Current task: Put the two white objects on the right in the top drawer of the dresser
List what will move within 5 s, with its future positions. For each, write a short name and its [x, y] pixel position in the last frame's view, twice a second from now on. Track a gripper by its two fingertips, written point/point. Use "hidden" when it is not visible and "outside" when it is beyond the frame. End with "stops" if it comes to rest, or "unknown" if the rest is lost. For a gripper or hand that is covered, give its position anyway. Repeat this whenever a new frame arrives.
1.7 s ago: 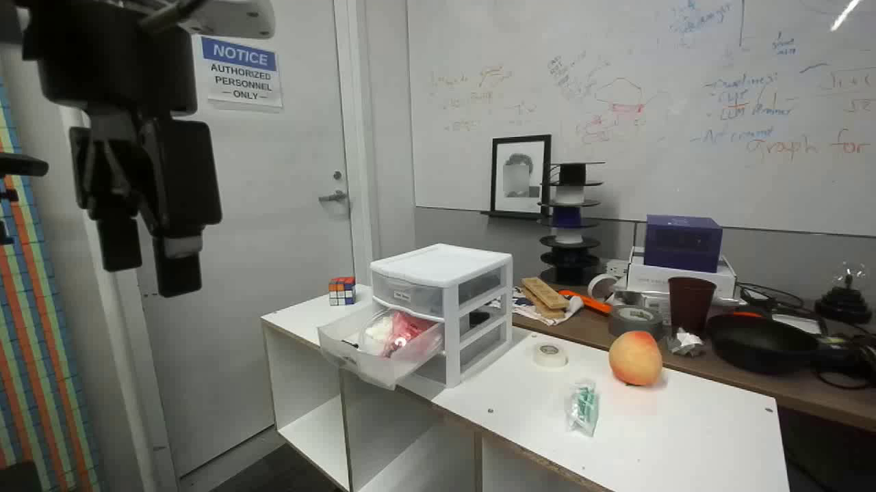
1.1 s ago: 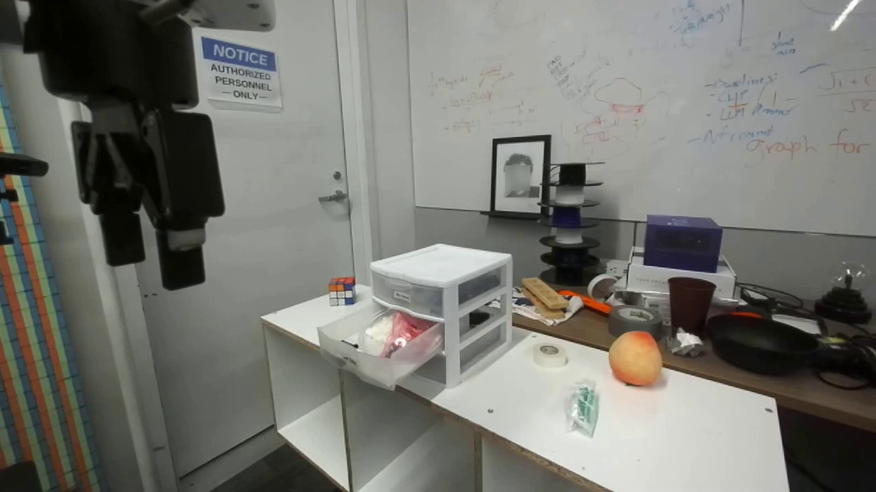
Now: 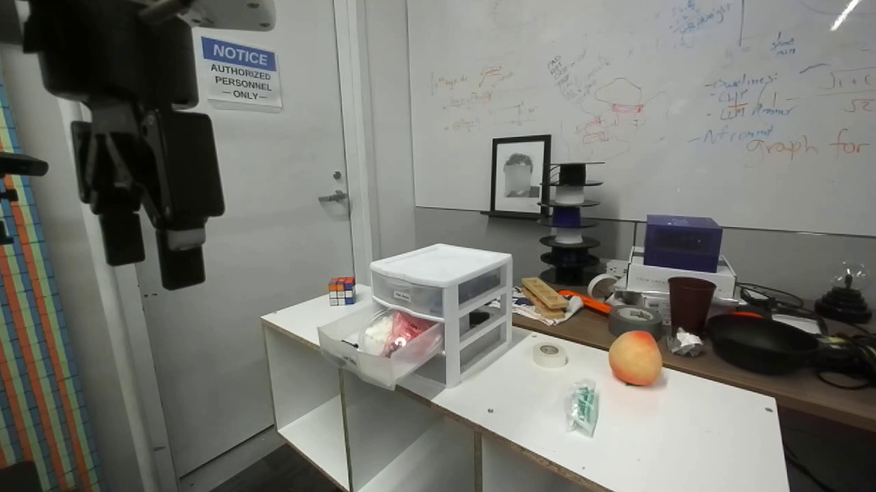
gripper: [182, 284]/[129, 263] [182, 284]/[129, 263] [182, 288]/[127, 266] [317, 214]/[251, 207] [442, 224]/[379, 214] [535, 263]/[478, 250] [594, 296]/[544, 278] [584, 331]/[542, 308] [577, 366]/[538, 341] [570, 369]/[543, 351] [568, 374]/[542, 358]

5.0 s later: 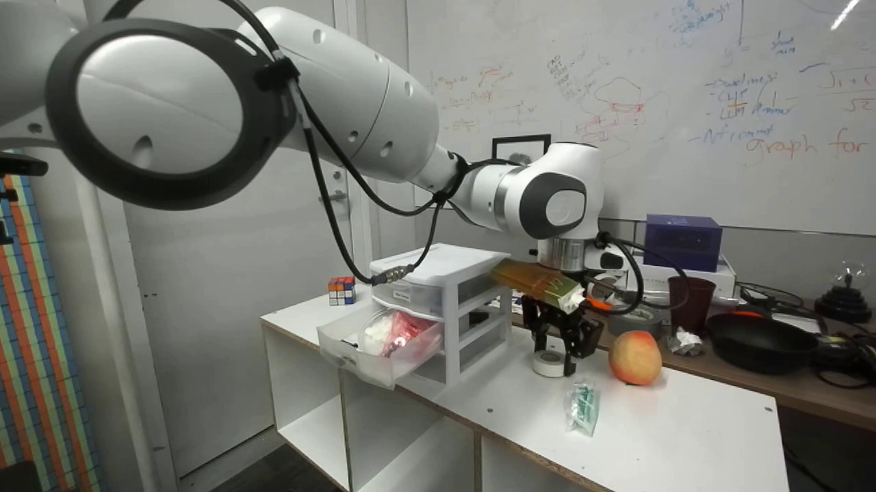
white tape roll: [550, 364] [540, 349] [530, 334] [517, 321] [493, 313] [376, 319] [274, 316] [284, 290] [337, 272] [373, 313] [370, 331]
gripper: [568, 374]/[542, 358] [599, 337]/[566, 325] [565, 312]/[529, 304] [546, 327]/[506, 324] [513, 314]/[472, 316] [398, 318]/[357, 319] [293, 315]/[257, 317] [303, 281]/[269, 286] [361, 264]/[330, 270] [396, 310]/[364, 314] [386, 328]/[355, 329]

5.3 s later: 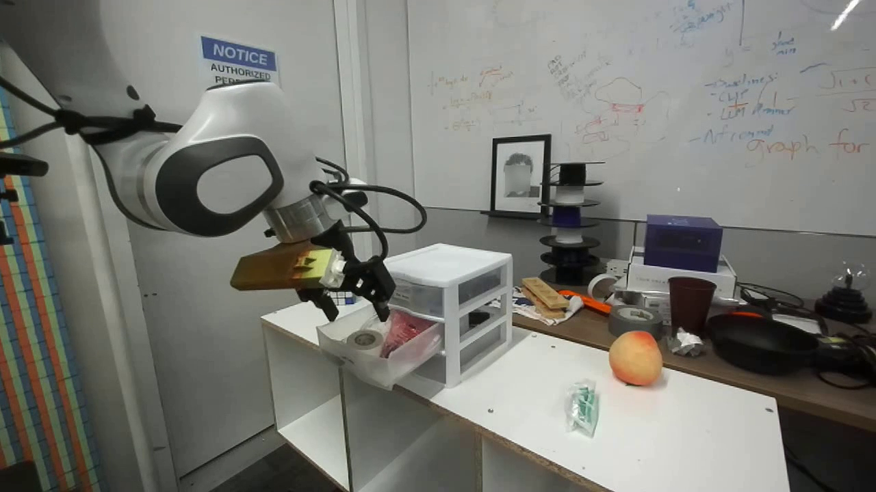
clear packet with green and white contents: [583, 407] [583, 407] [583, 407] [583, 407] [583, 407] [583, 407] [583, 407] [590, 408] [597, 399] [575, 338] [497, 271]
gripper: [383, 318]/[337, 318] [407, 240]/[357, 246] [464, 229]/[391, 220] [560, 216]/[480, 209] [599, 327]/[525, 311] [638, 402]/[559, 380] [621, 409]/[551, 390] [608, 427]/[564, 416] [599, 417]/[596, 417] [579, 351]/[578, 351] [495, 284]/[494, 284]

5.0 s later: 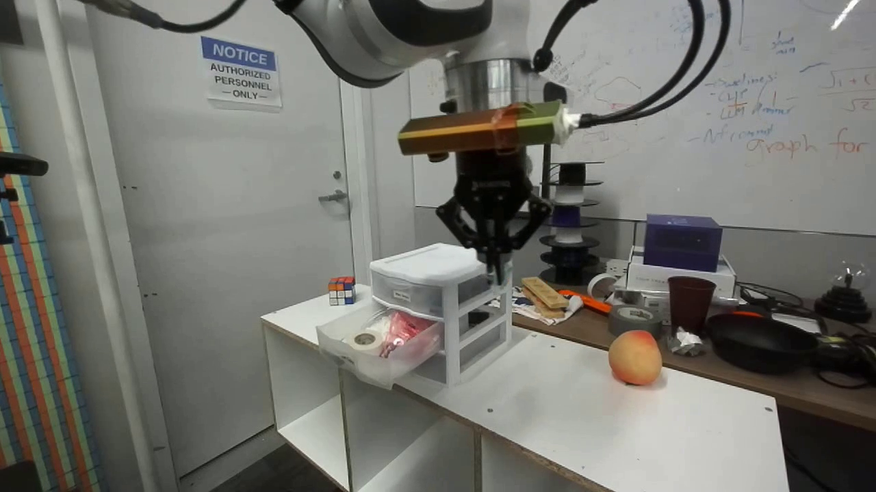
clear packet with green and white contents: [497, 271] [364, 296] [355, 329] [380, 335] [378, 328] [370, 318] [378, 323] [387, 329] stops
gripper: [495, 284]/[494, 284] [337, 308]/[335, 308] [361, 343]/[359, 343] [384, 344]/[382, 344] [386, 344]/[385, 344] [363, 316]/[361, 316] [376, 315]/[375, 315] [392, 335]/[391, 335] [387, 331]/[372, 332] [412, 300]/[363, 308] [366, 293]/[301, 295]

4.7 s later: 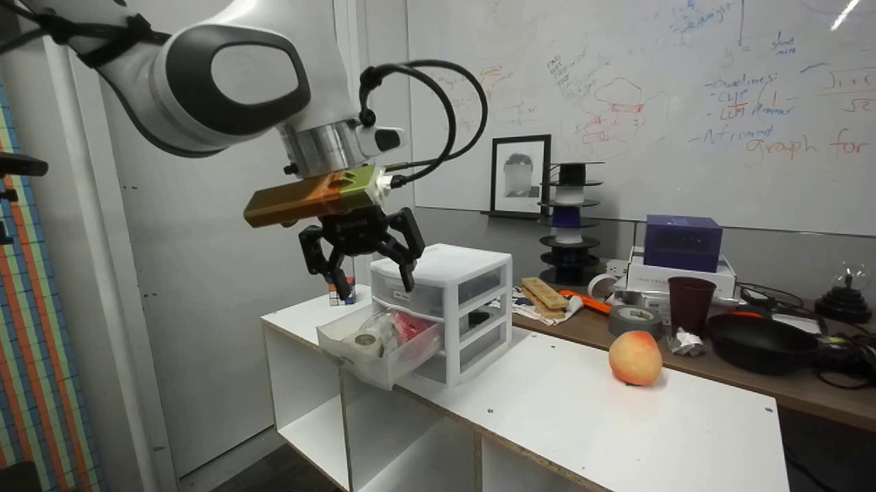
white tape roll: [365, 344] [365, 344] [365, 344] [365, 344] [365, 344] [370, 342] [389, 333] [406, 327] [419, 323] stops
clear packet with green and white contents: [385, 333] [385, 333] [385, 333] [385, 333] [385, 333] [388, 332] [400, 329] [413, 329] [424, 329] stops
translucent plastic drawer: [385, 342] [385, 342] [385, 342] [385, 342] [385, 342] [389, 339] [405, 332] [421, 325] [433, 320] stops
gripper: [407, 289]/[348, 297] [354, 310]/[289, 307] [336, 373]/[281, 352] [318, 416]/[282, 395] [319, 405]/[311, 402] [334, 387]/[333, 387] [366, 371]/[366, 371] [386, 359]/[386, 359] [395, 352]/[395, 352] [395, 352]/[395, 352] [406, 353]/[406, 353]

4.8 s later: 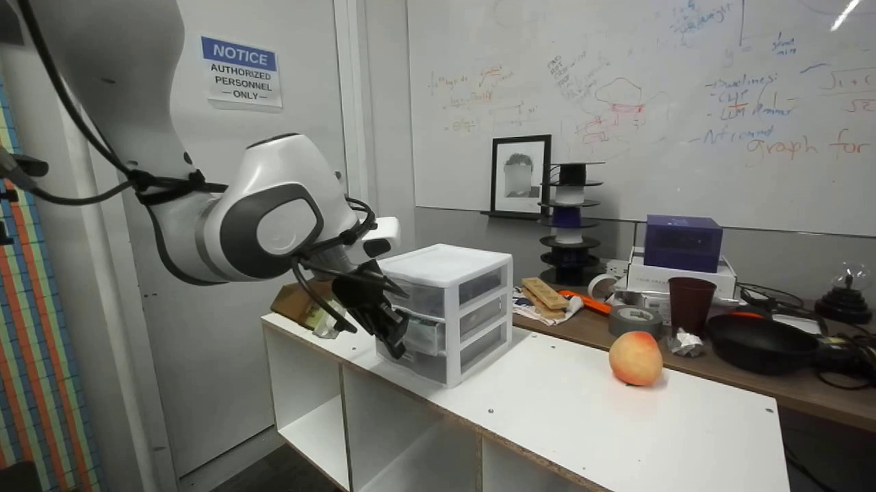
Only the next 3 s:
gripper: [399, 353]/[399, 353] [408, 340]/[407, 340] [398, 338]/[397, 338] [406, 331]/[406, 331] [415, 329]/[415, 328] [415, 335]/[415, 334] [389, 332]/[389, 332]

